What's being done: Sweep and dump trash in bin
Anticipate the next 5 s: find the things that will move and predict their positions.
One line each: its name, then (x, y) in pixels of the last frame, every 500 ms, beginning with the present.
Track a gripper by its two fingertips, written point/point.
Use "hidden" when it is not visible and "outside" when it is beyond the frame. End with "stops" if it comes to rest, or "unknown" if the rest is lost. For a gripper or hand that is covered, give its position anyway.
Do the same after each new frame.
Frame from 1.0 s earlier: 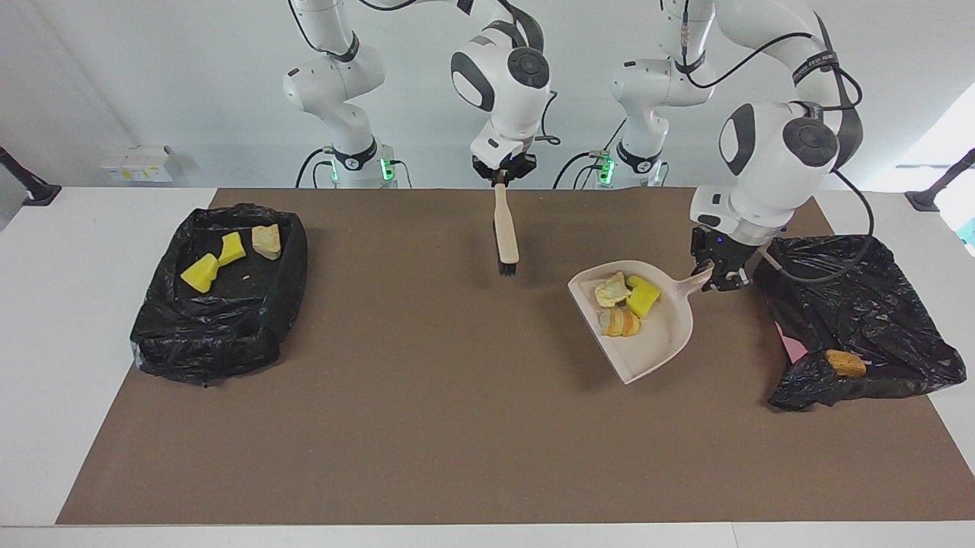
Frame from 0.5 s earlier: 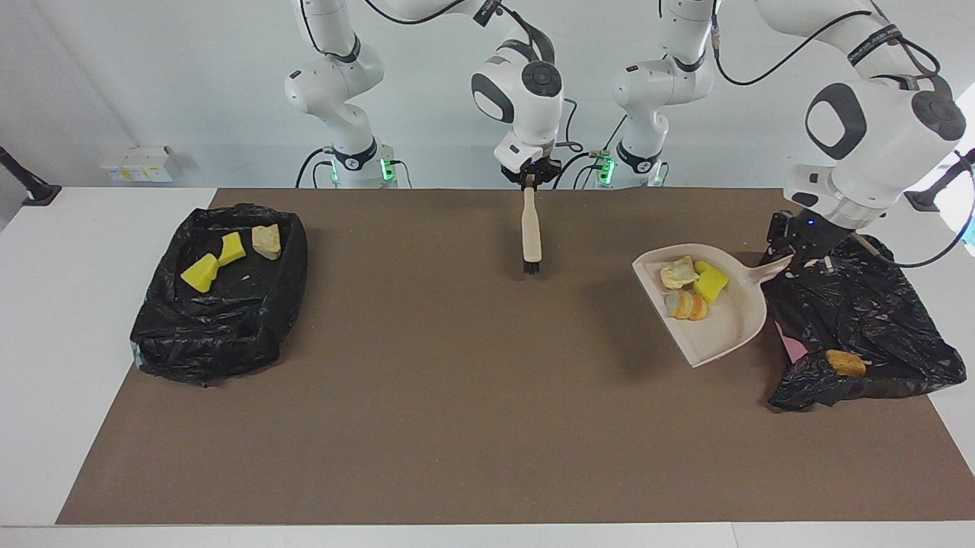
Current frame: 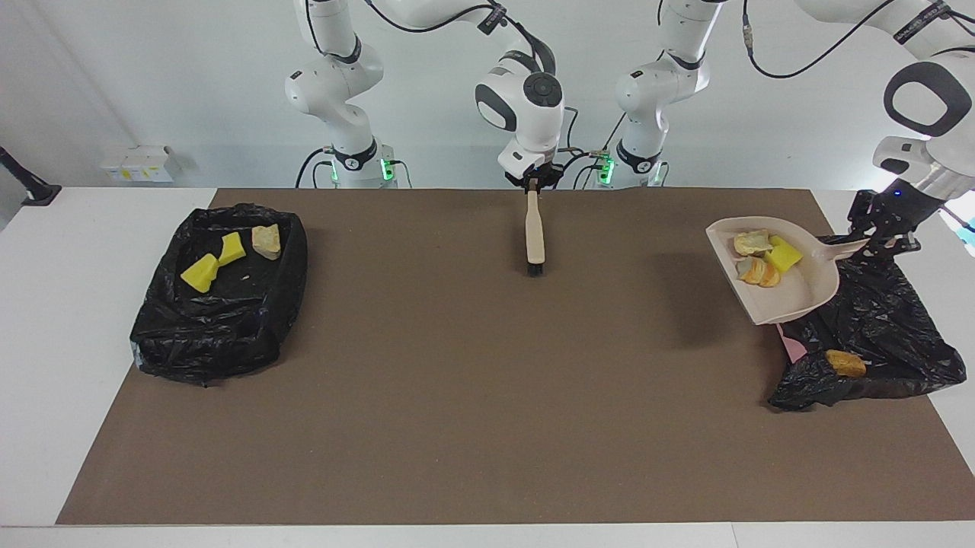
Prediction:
beige dustpan: (778, 266) (829, 264) (879, 263) (904, 257) (903, 248) (885, 254) (897, 249) (901, 240) (857, 255) (789, 280) (705, 296)
yellow sponge piece: (783, 254) (833, 251) (884, 248) (890, 250) (871, 252) (845, 274) (848, 276) (863, 291) (868, 297) stops
tan bread-like chunk: (751, 242) (795, 241) (839, 239) (829, 248) (809, 258) stops
orange and cream bread-like chunk: (757, 271) (804, 272) (850, 273) (831, 283) (812, 291) stops
robot's left gripper: (850, 245)/(859, 257) (919, 231)/(928, 242) (973, 221)/outside outside outside (946, 184)/(962, 195) (963, 180)/outside outside (942, 187)/(956, 199) (833, 210)/(850, 218) (724, 223)/(740, 228)
robot's right gripper: (528, 192)/(537, 192) (525, 196)/(537, 196) (524, 202)/(548, 202) (438, 185)/(480, 188) (310, 157)/(362, 164) (247, 151)/(306, 161) (246, 148)/(302, 158) (246, 148)/(299, 158) (244, 149)/(297, 159) (222, 149)/(276, 158) (220, 150)/(275, 160)

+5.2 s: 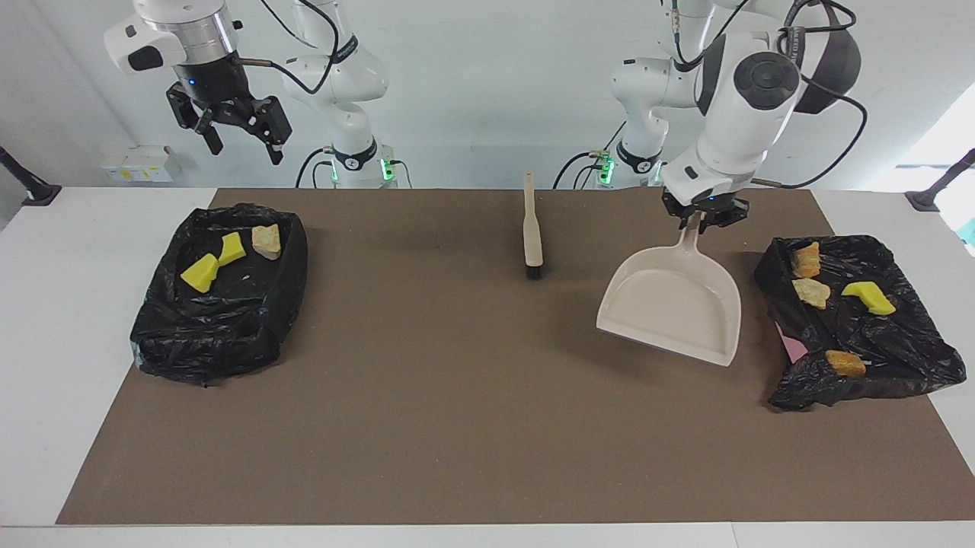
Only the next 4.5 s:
beige dustpan: (672, 300) (611, 320) (567, 349) (550, 357) stops
robot's left gripper: (685, 227)/(701, 230) (616, 251)/(631, 253) (553, 292)/(568, 293) (543, 298)/(562, 299) (554, 288)/(599, 290) (634, 287)/(678, 282) (729, 277)/(771, 271) (765, 252)/(813, 250) (748, 230)/(798, 230) (744, 219)/(796, 221)

